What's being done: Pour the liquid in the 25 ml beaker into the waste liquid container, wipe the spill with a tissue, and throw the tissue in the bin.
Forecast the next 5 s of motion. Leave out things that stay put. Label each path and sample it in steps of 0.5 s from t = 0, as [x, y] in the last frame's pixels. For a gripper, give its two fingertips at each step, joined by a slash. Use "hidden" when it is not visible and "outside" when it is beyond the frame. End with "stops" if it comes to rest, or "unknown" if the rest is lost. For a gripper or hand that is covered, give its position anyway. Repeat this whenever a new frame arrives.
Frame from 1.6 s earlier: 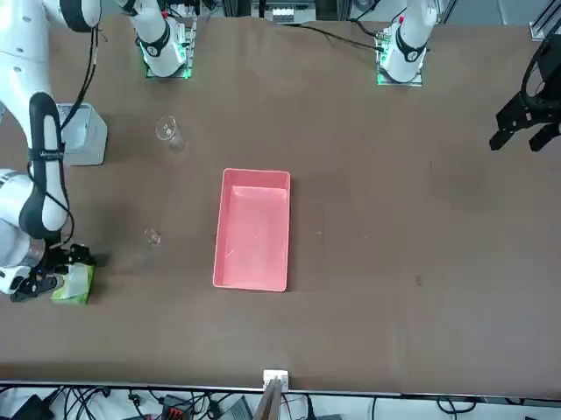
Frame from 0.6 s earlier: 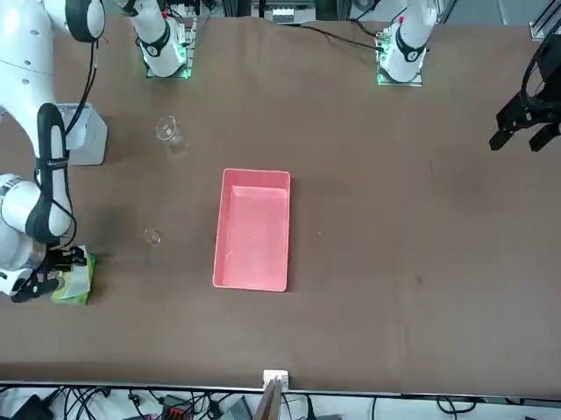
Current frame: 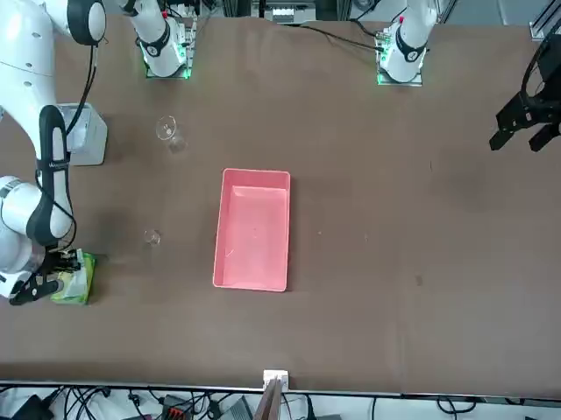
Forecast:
white tissue: [75, 276] [71, 274] [66, 269] [69, 258] [97, 253] [141, 251] [177, 246] [204, 246] [207, 245] stops
left gripper: [81, 267]/[78, 260] [75, 265]/[73, 258] [69, 258]/[68, 252] [71, 247]/[70, 242] [99, 241]/[98, 236] [142, 237]/[142, 232] [177, 236]/[177, 231] [204, 240]/[204, 235] [207, 239]/[207, 235] stops

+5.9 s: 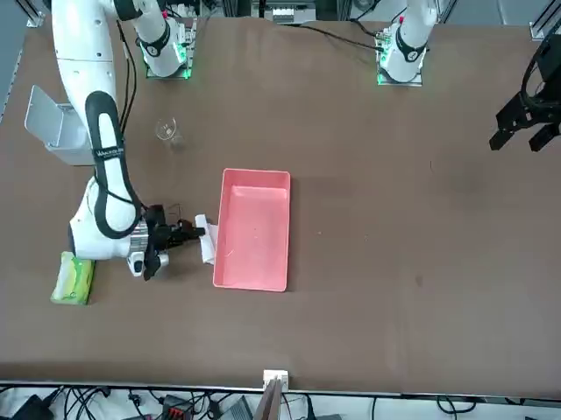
white tissue: [207, 239] [210, 238] [213, 237] [214, 236] [215, 236] [216, 235] [219, 234] [219, 234] [219, 234] [214, 240] [204, 250]
left gripper: [205, 234]/[204, 229] [209, 232]/[209, 228] [214, 231]/[213, 226] [215, 230]/[214, 226] [216, 230]/[215, 226] [218, 230]/[217, 226] [219, 230]/[219, 226] [220, 231]/[219, 226] [220, 232]/[219, 227] [213, 238]/[212, 233] [197, 247]/[197, 243]

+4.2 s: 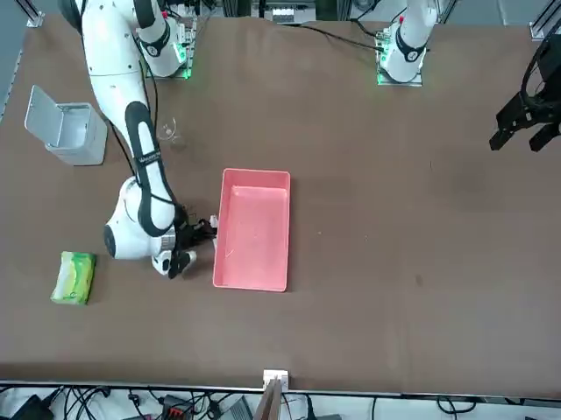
white tissue: [219, 234] [209, 245] [199, 253] [168, 241] [121, 215] [90, 197] [66, 182] [42, 167] [48, 163] [54, 158] [60, 154]
left gripper: [220, 233]/[219, 228] [205, 242]/[204, 238] [190, 248]/[189, 244] [165, 232]/[163, 228] [118, 205]/[117, 201] [86, 186]/[85, 181] [61, 170]/[59, 166] [36, 155]/[34, 150] [43, 151]/[41, 146] [51, 147]/[49, 142] [58, 144]/[56, 138]

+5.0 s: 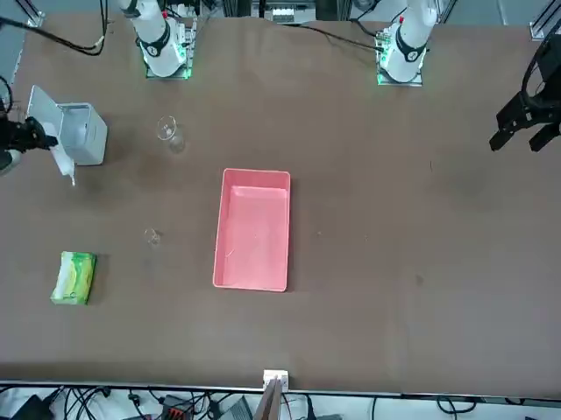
white tissue: [60, 154] [68, 144] [77, 134] [78, 124] [77, 120] [74, 120] [74, 123] [74, 129] [74, 134] stops
left gripper: [58, 144]/[56, 138] [66, 133]/[65, 128] [75, 122]/[73, 117] [77, 114]/[75, 109] [75, 110]/[73, 106] [73, 109]/[71, 104] [71, 110]/[70, 105] [62, 117]/[61, 111] [53, 121]/[53, 116] [46, 120]/[47, 114] [40, 118]/[42, 112]

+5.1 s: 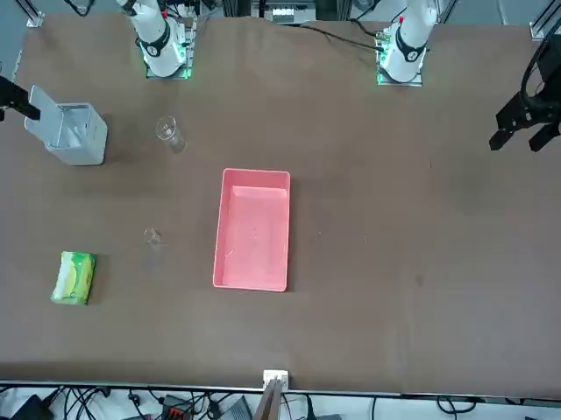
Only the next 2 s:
left gripper: [39, 118]/[40, 112] [49, 130]/[51, 123] [59, 141]/[61, 135] [65, 152]/[67, 145] [69, 163]/[71, 156]

